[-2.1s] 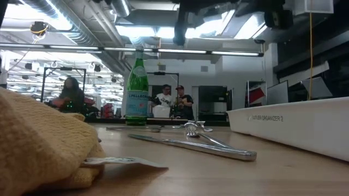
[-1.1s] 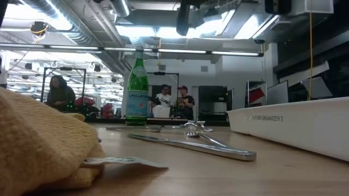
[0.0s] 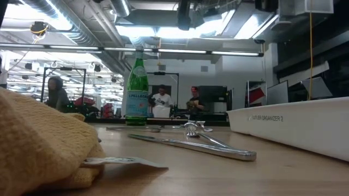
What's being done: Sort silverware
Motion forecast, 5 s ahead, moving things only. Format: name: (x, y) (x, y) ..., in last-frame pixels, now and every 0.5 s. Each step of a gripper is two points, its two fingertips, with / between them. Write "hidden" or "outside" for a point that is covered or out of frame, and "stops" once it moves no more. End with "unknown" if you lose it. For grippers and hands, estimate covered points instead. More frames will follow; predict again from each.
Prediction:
silver fork: hidden hidden hidden (319, 22) (333, 73) hidden hidden hidden hidden hidden hidden
robot's left gripper: outside outside outside (225, 2)/outside (216, 13)/outside (218, 10)/outside (211, 23)/(217, 8) (207, 25)/(212, 9) (174, 49)/(181, 39) (144, 82)/(152, 77) (128, 70)/(133, 66)
robot's right gripper: outside outside outside (263, 18)/(264, 20) (295, 78)/(297, 79) (303, 112)/(306, 113) (304, 114)/(315, 117) (292, 97)/(303, 101) (262, 82)/(271, 85) (221, 91)/(227, 92) (206, 100)/(211, 102)

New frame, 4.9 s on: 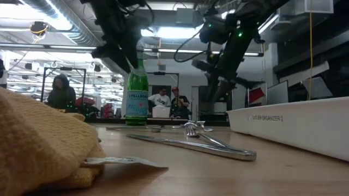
silver fork: (203, 127) (203, 127) (203, 127) (204, 127) (206, 127) (205, 121) (205, 115) (202, 94) (202, 58) (230, 28) (293, 46)
robot's left gripper: (131, 73)/(136, 70) (107, 59)/(111, 56) (105, 56)/(108, 53) (105, 56)/(108, 53) (105, 56)/(108, 53) (105, 56)/(108, 53) (99, 65)/(102, 63) (91, 75)/(93, 73) (110, 69)/(113, 67) (112, 67)/(114, 64) (113, 63)/(115, 59)
robot's right gripper: (209, 98)/(214, 100) (196, 116)/(201, 118) (198, 118)/(204, 120) (201, 120)/(206, 121) (201, 128)/(206, 129) (205, 131)/(206, 131) (202, 118)/(203, 118) (194, 99)/(195, 99) (191, 66)/(191, 67) (211, 32)/(212, 33) (284, 53)/(285, 54)

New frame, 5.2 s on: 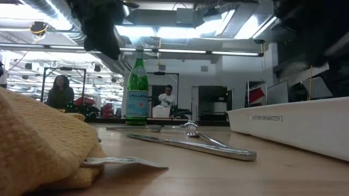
silver table knife: (137, 128) (137, 128) (137, 128) (137, 128) (137, 128) (137, 128) (137, 129) (135, 129) (134, 129) (137, 116) (165, 82)
robot's left gripper: (117, 59)/(119, 55) (118, 57)/(120, 53) (118, 57)/(120, 53) (116, 55)/(119, 50) (142, 50)/(143, 46) (150, 103)/(147, 104) (144, 127)/(141, 129) (151, 131)/(147, 133) (146, 137)/(145, 137) (151, 118)/(150, 118) (169, 94)/(170, 92)
robot's right gripper: (311, 63)/(313, 64) outside outside outside outside (330, 52)/(341, 53) (329, 51)/(340, 53) (329, 51)/(340, 53) (329, 52)/(340, 53) (320, 51)/(331, 53) (313, 46)/(322, 47)

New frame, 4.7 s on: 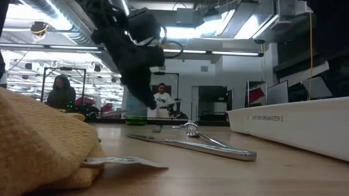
silver table knife: (141, 108) (182, 64) (244, 53) (306, 41) (325, 59) hidden hidden hidden hidden hidden hidden
robot's left gripper: (154, 109)/(154, 109) (191, 70)/(193, 66) (221, 57)/(223, 53) (286, 65)/(289, 59) (292, 101)/(295, 95) (287, 105)/(291, 95) (282, 102)/(287, 88) (272, 90)/(277, 78) (226, 90)/(233, 82) (156, 110)/(164, 108) (152, 120)/(160, 119)
robot's right gripper: (321, 51)/(332, 53) (303, 41)/(309, 42) (279, 36)/(282, 36) (270, 34)/(272, 35) (268, 34)/(271, 34) (268, 33)/(270, 34) (268, 33)/(270, 34) (271, 35)/(274, 36) (275, 29)/(277, 30) (273, 27)/(276, 28) (269, 34)/(272, 35)

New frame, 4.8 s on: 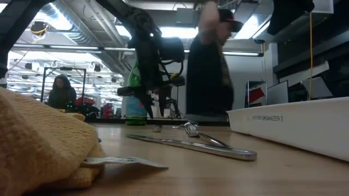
silver spoon: (157, 129) (157, 129) (157, 129) (150, 128) (142, 127) (140, 127) (147, 128) (164, 114) (190, 82) (218, 63) (252, 77)
robot's left gripper: (153, 117)/(161, 116) (155, 126)/(163, 125) (153, 129)/(161, 128) (142, 129)/(147, 129) (137, 129)/(140, 129) (140, 129)/(142, 129) (149, 127)/(151, 127) (155, 126)/(158, 125) (166, 103)/(168, 102) (234, 50)/(237, 47) (280, 44)/(282, 39)

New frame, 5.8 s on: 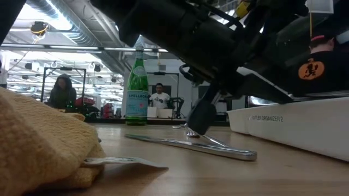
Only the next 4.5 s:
silver fork: (208, 138) (208, 138) (208, 138) (208, 138) (208, 138) (208, 138) (208, 138) (208, 138) (215, 138) (208, 120)
robot's left gripper: (294, 100)/(297, 95) (293, 105)/(302, 89) (281, 53)/(289, 40) (148, 18)/(153, 11) (74, 11)/(75, 5) (43, 39)/(44, 34) (44, 51)/(45, 46) stops
robot's right gripper: (265, 35)/(268, 36) (265, 35)/(268, 36) (263, 32)/(266, 35) (233, 24)/(238, 31) (179, 64)/(188, 73) (194, 117)/(204, 122) (199, 123)/(210, 128) (197, 140)/(208, 143) (203, 137)/(204, 138) (201, 131)/(202, 131)

